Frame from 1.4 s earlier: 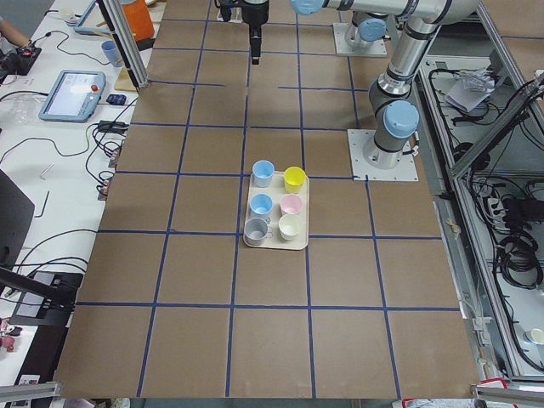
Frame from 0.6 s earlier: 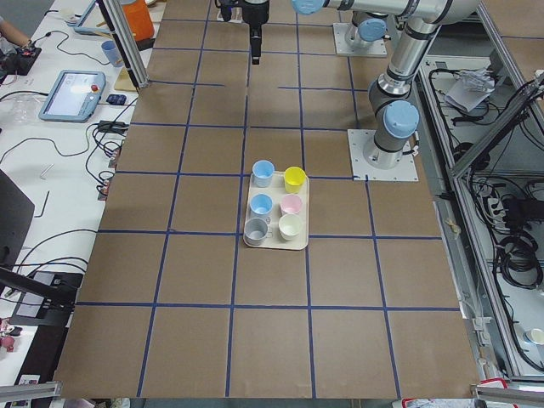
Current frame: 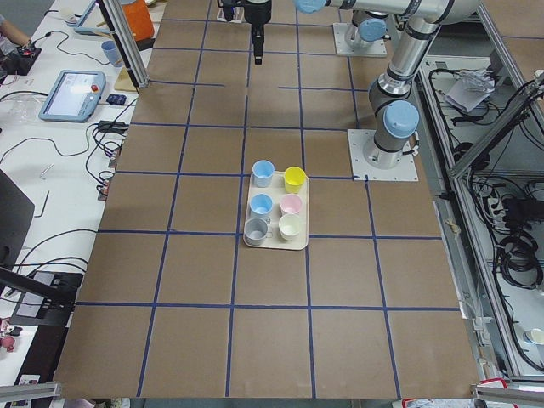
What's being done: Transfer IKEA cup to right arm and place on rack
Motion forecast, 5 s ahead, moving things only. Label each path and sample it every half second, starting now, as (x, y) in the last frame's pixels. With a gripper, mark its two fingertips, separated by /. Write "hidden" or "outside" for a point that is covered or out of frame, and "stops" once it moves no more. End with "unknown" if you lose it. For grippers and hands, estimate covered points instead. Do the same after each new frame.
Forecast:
light blue cup: (264, 173) (264, 173) (264, 173) (264, 173) (264, 173) (263, 173) (262, 173) (261, 173) (252, 155) (239, 129) hidden
robot's left gripper: (258, 65)/(257, 47) (252, 81)/(254, 61) (251, 126)/(255, 103) (255, 173)/(259, 151) (253, 187)/(257, 166) (256, 189)/(259, 168) (257, 188)/(260, 168) (258, 185)/(259, 178) (254, 178)/(255, 178) (237, 144)/(238, 143) (219, 74)/(219, 73)

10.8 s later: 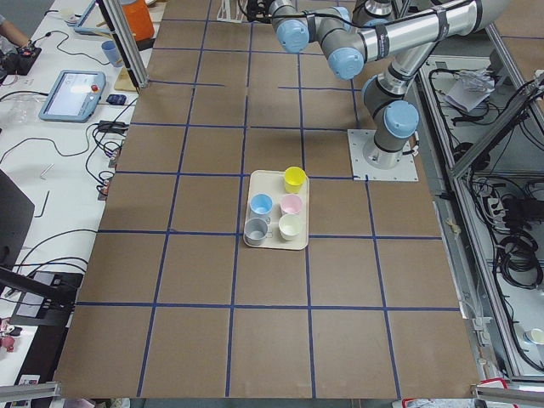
robot's left gripper: outside outside (261, 15)/outside (259, 40)/(259, 11) (256, 43)/(259, 17) (261, 58)/(263, 39) (255, 60)/(258, 44) (244, 63)/(245, 46) stops

